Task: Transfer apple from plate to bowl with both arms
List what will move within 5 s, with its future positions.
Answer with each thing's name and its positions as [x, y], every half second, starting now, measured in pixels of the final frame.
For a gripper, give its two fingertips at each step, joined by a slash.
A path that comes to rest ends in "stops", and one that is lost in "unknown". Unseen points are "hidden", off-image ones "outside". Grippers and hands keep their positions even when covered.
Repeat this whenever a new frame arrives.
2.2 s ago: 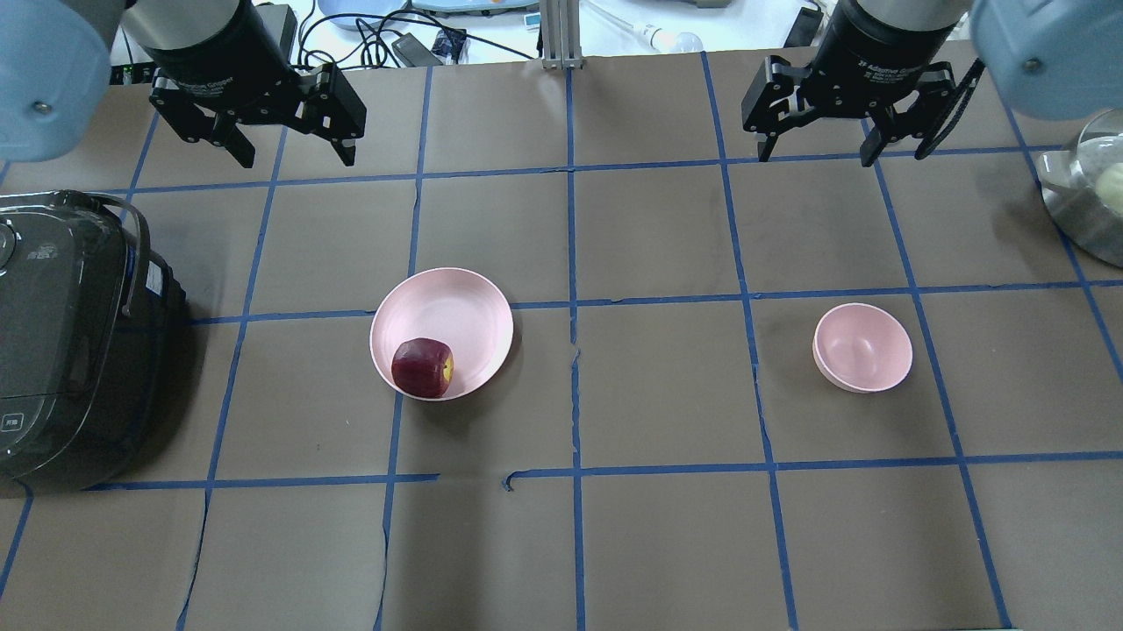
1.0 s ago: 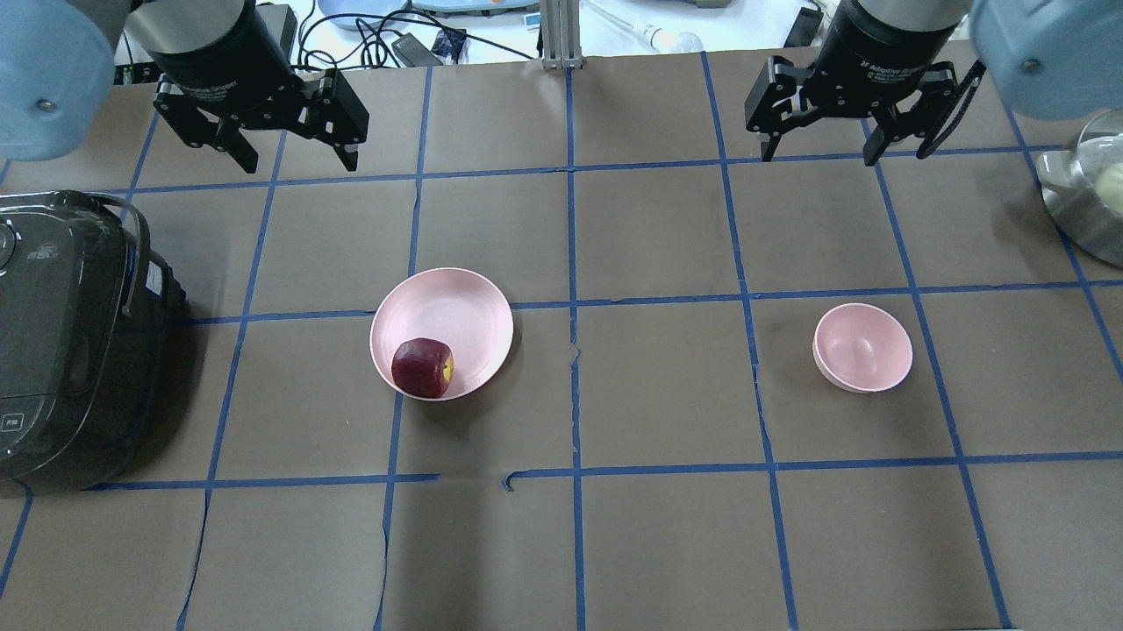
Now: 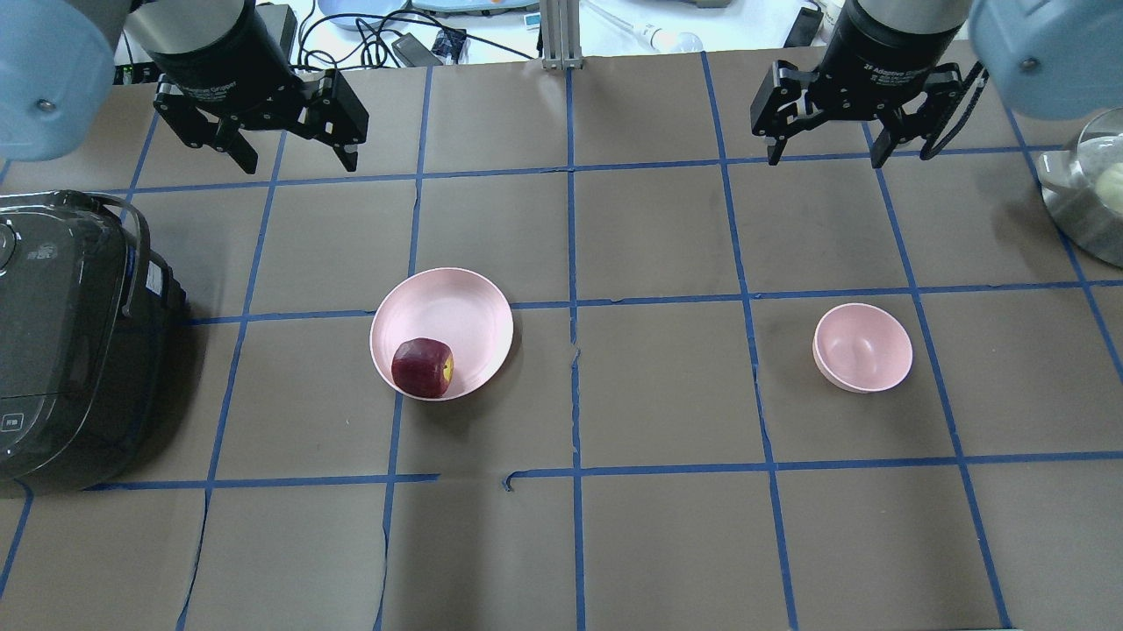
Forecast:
red apple: [423, 368] [423, 368] [423, 368] [423, 368] [423, 368] [423, 368] [423, 368] [423, 368] [420, 369] [416, 358] [410, 322]
small pink bowl: [862, 347] [862, 347] [862, 347] [862, 347] [862, 347] [862, 347] [862, 347] [862, 347] [859, 347] [847, 344] [807, 337]
robot's left gripper: [259, 166]/[350, 163] [260, 171]/[351, 168] [260, 174]/[351, 171] [261, 174]/[352, 171] [300, 202]/[384, 197] [368, 277]/[440, 275] [385, 323]/[451, 324] [391, 340]/[454, 342] [397, 354]/[458, 356] [398, 357]/[447, 360] [391, 312]/[442, 314]
robot's right gripper: [775, 159]/[869, 162] [774, 158]/[868, 161] [773, 159]/[866, 162] [774, 158]/[868, 161] [786, 170]/[875, 172] [867, 239]/[943, 234] [878, 300]/[944, 294] [872, 319]/[934, 315] [874, 333]/[919, 330] [890, 345]/[893, 345] [844, 343]/[847, 343]

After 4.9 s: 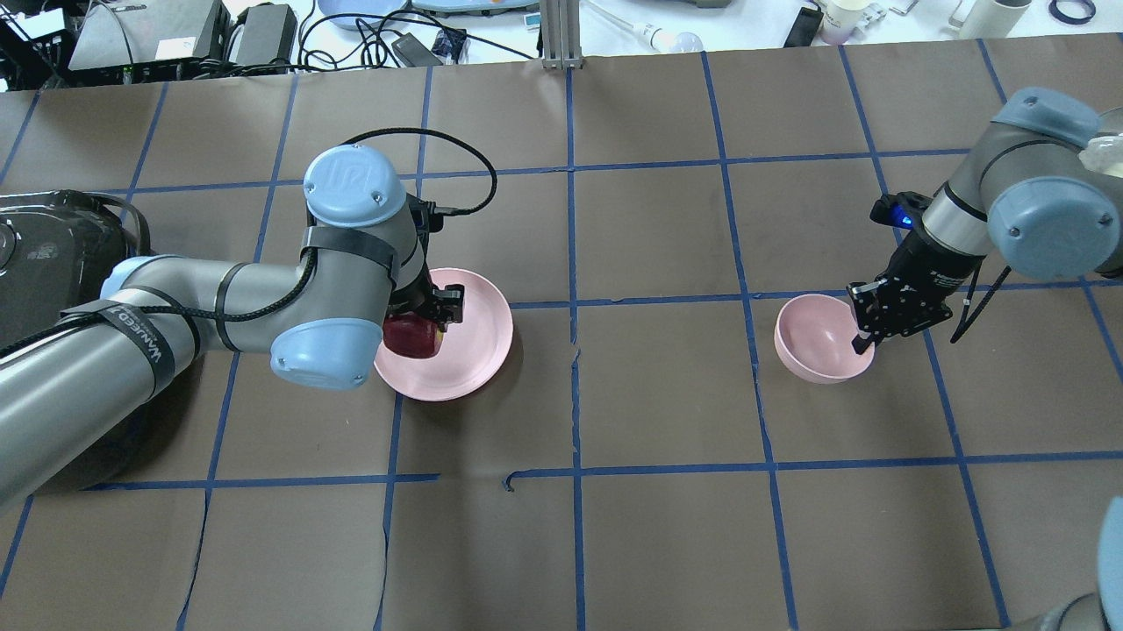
red apple: [412, 331] [414, 294] [432, 267] [481, 277] [526, 293] [585, 301] [644, 304] [675, 322] [680, 335] stops
small pink bowl: [825, 338] [749, 331] [682, 325] [674, 340] stops
robot's left gripper: [392, 323]/[443, 326] [382, 281]/[435, 283] [411, 257]/[465, 258] [460, 267]/[515, 266] [502, 285]/[557, 279] [557, 302]/[613, 293] [614, 298]/[669, 287] [655, 316]/[707, 306] [649, 325]/[701, 318] [646, 324]/[706, 316] [630, 297]/[700, 288]
robot's right gripper: [861, 344]/[863, 344] [766, 325]/[768, 325] [722, 327]/[724, 327] [714, 342]/[719, 342] [702, 309]/[755, 313] [756, 246]/[829, 249] [823, 216]/[903, 217] [868, 214]/[950, 220] [873, 216]/[956, 222] [874, 212]/[958, 218] [881, 205]/[966, 211]

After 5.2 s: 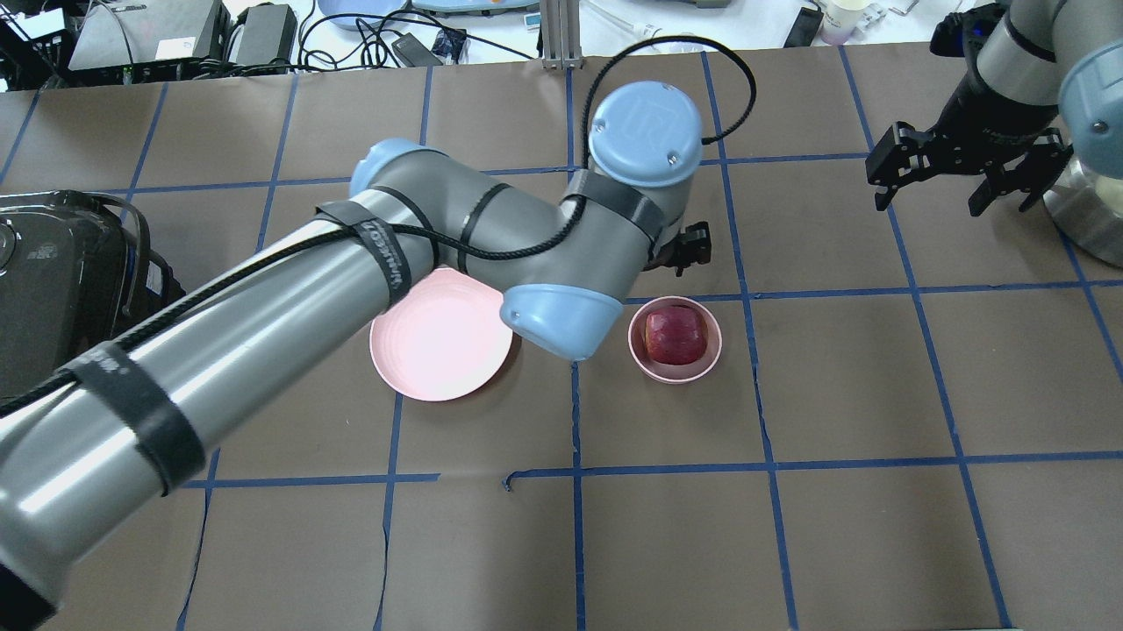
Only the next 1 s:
robot's left gripper: [601, 276]/[673, 267] [420, 210]/[501, 201] [254, 185]/[345, 174]
robot's right gripper: [882, 202]/[969, 207] [833, 197]/[923, 197] [799, 210]/[892, 208]

